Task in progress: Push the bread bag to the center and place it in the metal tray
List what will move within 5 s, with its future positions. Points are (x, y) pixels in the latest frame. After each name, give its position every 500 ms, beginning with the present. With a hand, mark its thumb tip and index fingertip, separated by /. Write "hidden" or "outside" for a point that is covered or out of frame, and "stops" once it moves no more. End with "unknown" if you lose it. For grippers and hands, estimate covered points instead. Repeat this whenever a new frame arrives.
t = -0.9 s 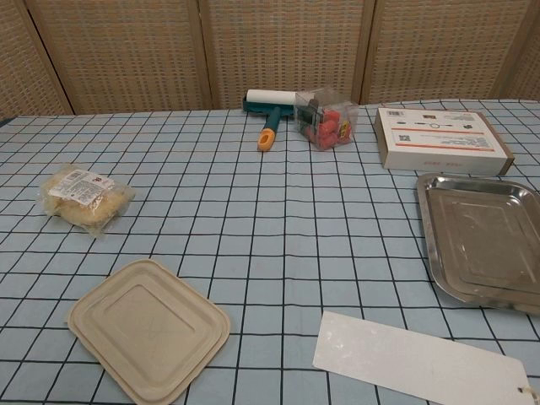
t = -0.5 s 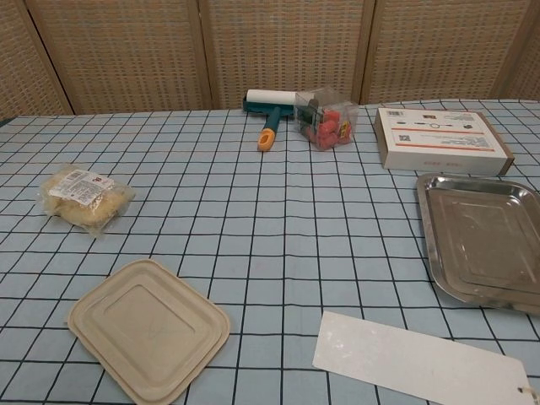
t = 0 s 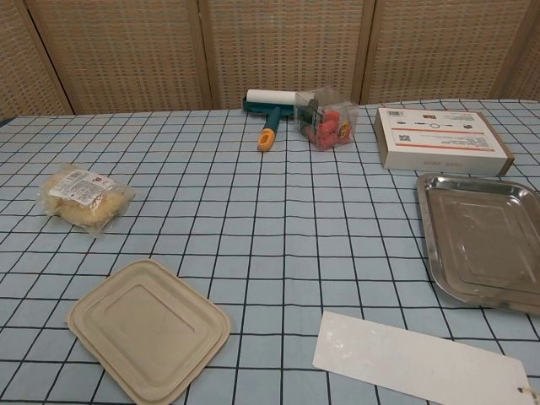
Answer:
clear plastic bread bag: (86, 198) (86, 198) (86, 198) (95, 194) (157, 168) (264, 179) (308, 207) stops
left robot hand: outside (5, 193)/(56, 129) (30, 207)/(80, 147) (61, 206)/(96, 160) (126, 176)/(150, 134) (230, 176)/(255, 113) (256, 178)/(289, 99) (111, 143)/(152, 52) outside outside outside
right robot hand: outside outside outside outside outside outside outside outside outside (424, 228)/(380, 127) (330, 235)/(297, 155)

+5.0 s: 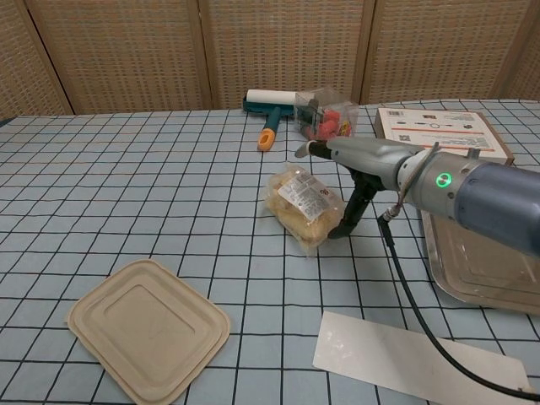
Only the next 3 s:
clear plastic bread bag: (305, 207) (304, 205) (300, 202) (342, 173) (457, 172) (490, 199) (484, 207)
right robot hand: (330, 235)/(297, 155) (310, 240)/(283, 167) (299, 234)/(279, 169) (341, 201)/(324, 138) (456, 199)/(440, 137) (494, 221)/(479, 157) (498, 216)/(478, 132)

